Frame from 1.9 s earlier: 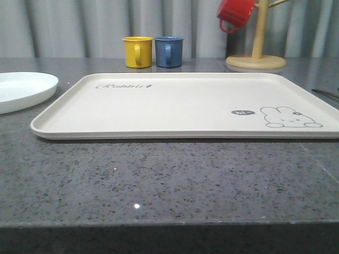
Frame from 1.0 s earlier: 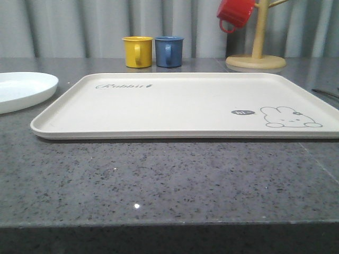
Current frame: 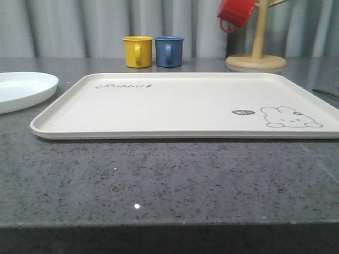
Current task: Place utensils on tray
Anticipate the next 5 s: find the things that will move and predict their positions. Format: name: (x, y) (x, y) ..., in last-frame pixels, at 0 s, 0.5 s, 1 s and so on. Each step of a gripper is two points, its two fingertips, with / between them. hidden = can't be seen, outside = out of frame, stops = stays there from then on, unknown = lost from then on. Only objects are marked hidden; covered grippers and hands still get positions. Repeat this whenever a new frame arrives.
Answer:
white plate: (0, 93) (0, 93) (0, 93) (0, 93) (0, 93) (1, 89) (71, 69) (132, 99) (132, 102) stops
robot's left gripper: outside outside outside outside outside outside (29, 53)/(30, 53) (92, 82)/(94, 82) (80, 47)/(100, 45) outside outside

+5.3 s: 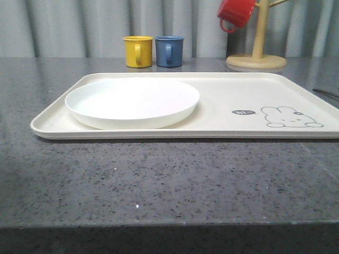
metal fork: (338, 103) (338, 103) (338, 103) (338, 97) (317, 75) (238, 75) (235, 94) (236, 100) stops
robot's right gripper: outside outside outside outside (322, 62)/(327, 62) (236, 79)/(240, 79) (233, 82)/(237, 83) (226, 90)/(243, 92) (291, 16)/(318, 14) outside outside

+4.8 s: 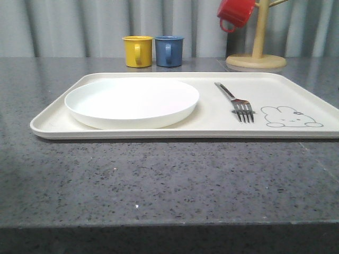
pair of metal chopsticks: hidden hidden (313, 69) (296, 83) (275, 101) (272, 104) stops
metal spoon: hidden hidden hidden hidden hidden hidden hidden hidden hidden (317, 65) (297, 97)
robot's right gripper: outside outside outside (284, 99)/(294, 102) (302, 69)/(324, 72) outside outside outside outside (326, 61)/(330, 61) (298, 89)/(303, 90)

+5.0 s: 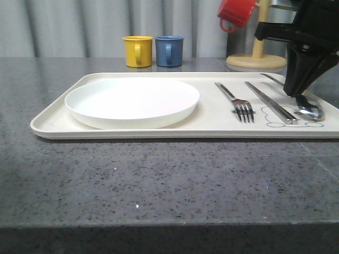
robot's right gripper: (298, 89)/(303, 90) (295, 83)/(312, 85) outside outside outside outside outside outside outside outside outside

